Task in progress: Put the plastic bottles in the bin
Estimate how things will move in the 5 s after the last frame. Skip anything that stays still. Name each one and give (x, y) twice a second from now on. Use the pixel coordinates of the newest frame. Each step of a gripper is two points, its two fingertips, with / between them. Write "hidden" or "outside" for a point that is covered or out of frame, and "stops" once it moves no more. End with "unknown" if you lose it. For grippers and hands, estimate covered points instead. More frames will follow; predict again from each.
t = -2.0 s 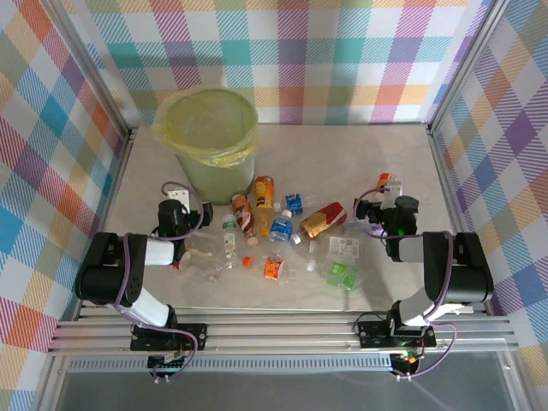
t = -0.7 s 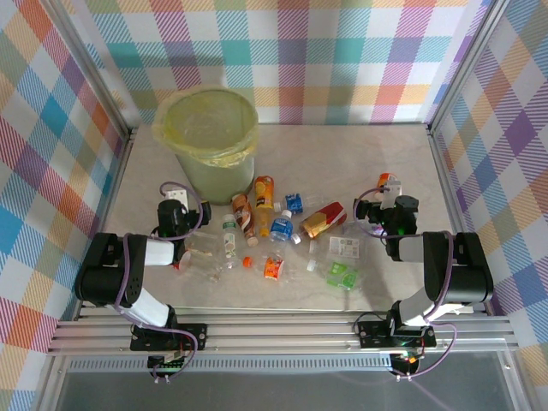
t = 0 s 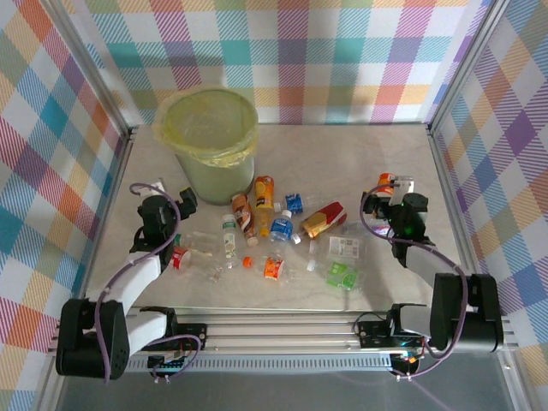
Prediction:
clear bottle with red cap and red label: (185, 261) (185, 261) (185, 261) (183, 264) (172, 241) (156, 202) (139, 164) (158, 86) (210, 77) (227, 108) (226, 123)
robot's left gripper: (155, 201)/(184, 190) (145, 232)/(166, 207) (158, 275)/(175, 246) (170, 278)/(186, 251) (176, 274)/(186, 257) (159, 254)/(168, 239) (134, 181)/(148, 168) (149, 84)/(166, 76) (211, 76)/(227, 78) (220, 115)/(235, 117) (218, 119)/(235, 121)

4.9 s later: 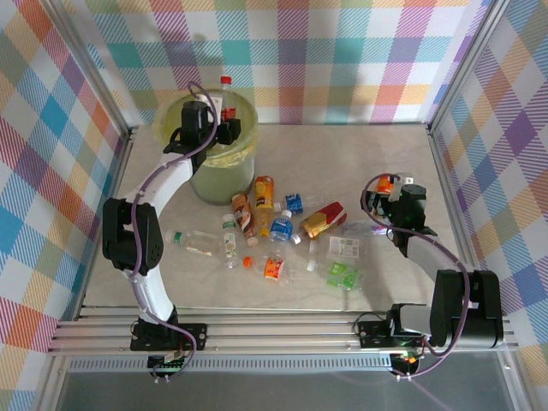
clear bottle with red cap and red label: (227, 117) (220, 146) (219, 148) stops
clear bottle with green neck band: (194, 242) (194, 242) (194, 242) (194, 242) (194, 242) (194, 242) (194, 242) (194, 242) (191, 240) (176, 223) (149, 188)
robot's left gripper: (219, 120)/(235, 122) (215, 119)/(238, 121) (210, 106)/(239, 108) (161, 91)/(197, 82) (143, 202)/(170, 180) (170, 256)/(188, 231) (182, 251)/(196, 225) (188, 249)/(201, 224) (188, 248)/(196, 230) (168, 231)/(178, 214) (124, 203)/(139, 185)
robot's right gripper: (368, 192)/(396, 195) (368, 192)/(396, 195) (368, 192)/(396, 195) (369, 192)/(397, 195) (371, 191)/(400, 196) (373, 189)/(402, 195) (366, 192)/(396, 199) (361, 195)/(391, 201) (357, 193)/(388, 198) (355, 190)/(386, 195) (355, 187)/(386, 193)

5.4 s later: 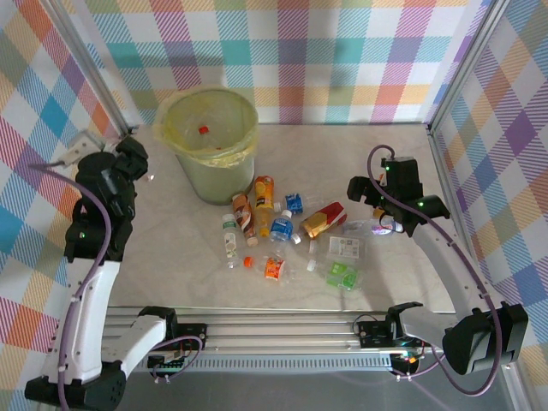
clear bottle with green neck band: (127, 160) (162, 124) (192, 99) (201, 120) (203, 132) (204, 144) (205, 149) (205, 153) stops
robot's left gripper: (108, 158)/(127, 141) (153, 90)/(173, 80) (186, 100)/(206, 98) (193, 123)/(213, 126) (191, 133)/(210, 137) (187, 131)/(212, 136) (182, 126)/(213, 131) (169, 114)/(206, 113) (165, 191)/(195, 178) (195, 231)/(219, 217) (214, 242)/(240, 234)
robot's right gripper: (355, 187)/(386, 194) (354, 188)/(384, 196) (353, 186)/(383, 195) (353, 185)/(383, 195) (351, 187)/(380, 197) (350, 189)/(380, 199) (354, 185)/(384, 195) (366, 182)/(397, 194) (364, 186)/(395, 198) (363, 190)/(392, 204) (361, 191)/(390, 205)

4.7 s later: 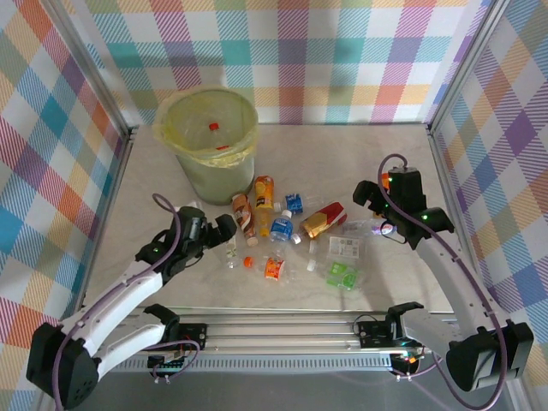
clear bottle with white cap and green-white label: (230, 241) (230, 241) (229, 241) (217, 237) (175, 214) (168, 172) (184, 116) (192, 95) (197, 107) (204, 128) (211, 154)
robot's left gripper: (204, 235)/(230, 223) (214, 245)/(240, 237) (216, 246)/(238, 240) (209, 246)/(225, 242) (169, 229)/(185, 220) (149, 179)/(169, 172) (170, 114)/(191, 113) (183, 91)/(201, 93) (188, 108)/(204, 111) (192, 125)/(209, 128) (190, 126)/(212, 131)
robot's right gripper: (362, 191)/(391, 204) (361, 192)/(390, 205) (360, 192)/(389, 206) (356, 192)/(385, 206) (353, 191)/(380, 204) (353, 190)/(380, 204) (353, 190)/(380, 203) (357, 190)/(384, 204) (359, 193)/(387, 207) (365, 200)/(395, 213) (377, 202)/(405, 217)

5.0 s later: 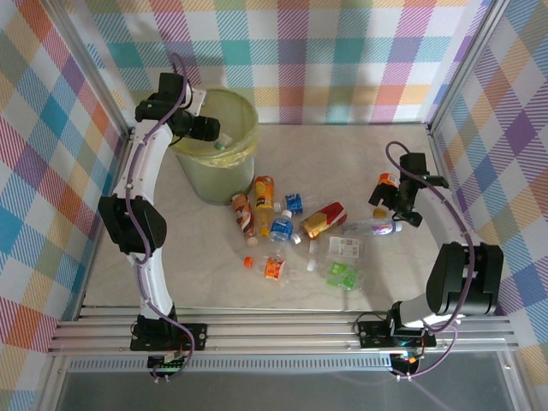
orange-label bottle with gold cap: (384, 194) (384, 194) (384, 194) (384, 193) (373, 173) (363, 152) (350, 148) (332, 168) (323, 175) (317, 179) (312, 183)
robot's left gripper: (190, 126)/(212, 131) (187, 126)/(214, 130) (177, 116)/(209, 119) (166, 122)/(200, 119) (165, 142)/(194, 129) (167, 150)/(193, 135) (190, 155)/(214, 143) (219, 156)/(243, 152) (270, 165)/(288, 167) (293, 162)/(307, 164) (305, 166)/(321, 169)
robot's right gripper: (377, 203)/(405, 217) (378, 194)/(404, 207) (374, 194)/(398, 206) (373, 194)/(393, 204) (376, 195)/(390, 201) (372, 157)/(388, 161) (331, 152)/(345, 154) (319, 177)/(331, 176) (312, 182)/(323, 178) (307, 186)/(316, 181) (299, 190)/(308, 184)

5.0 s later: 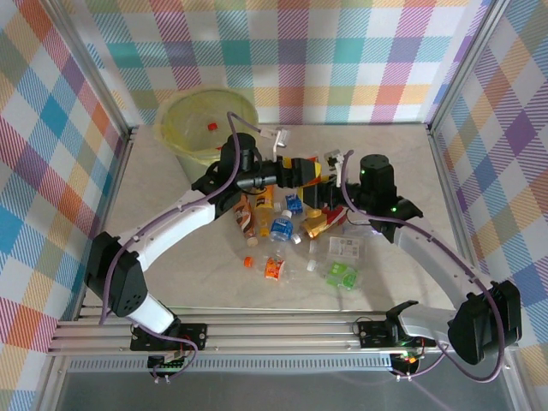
orange-label bottle with gold cap: (312, 183) (310, 183) (275, 154) (232, 119) (214, 107) (207, 116) (204, 132) (203, 147) (205, 151) stops
robot's left gripper: (305, 166)/(320, 168) (309, 167)/(319, 169) (285, 155)/(299, 157) (224, 105)/(241, 104) (201, 91)/(219, 89) (195, 103)/(213, 103) (196, 114)/(218, 115) (194, 113)/(222, 114) (187, 114)/(218, 113) (222, 158)/(252, 166) (232, 176)/(262, 186)
robot's right gripper: (299, 190)/(308, 184) (296, 190)/(306, 184) (296, 193)/(315, 183) (321, 180)/(349, 177) (358, 188)/(392, 199) (381, 217)/(411, 236) (365, 223)/(391, 243) (347, 232)/(375, 245) (329, 249)/(359, 252) (327, 262)/(357, 264) (327, 267)/(356, 268)

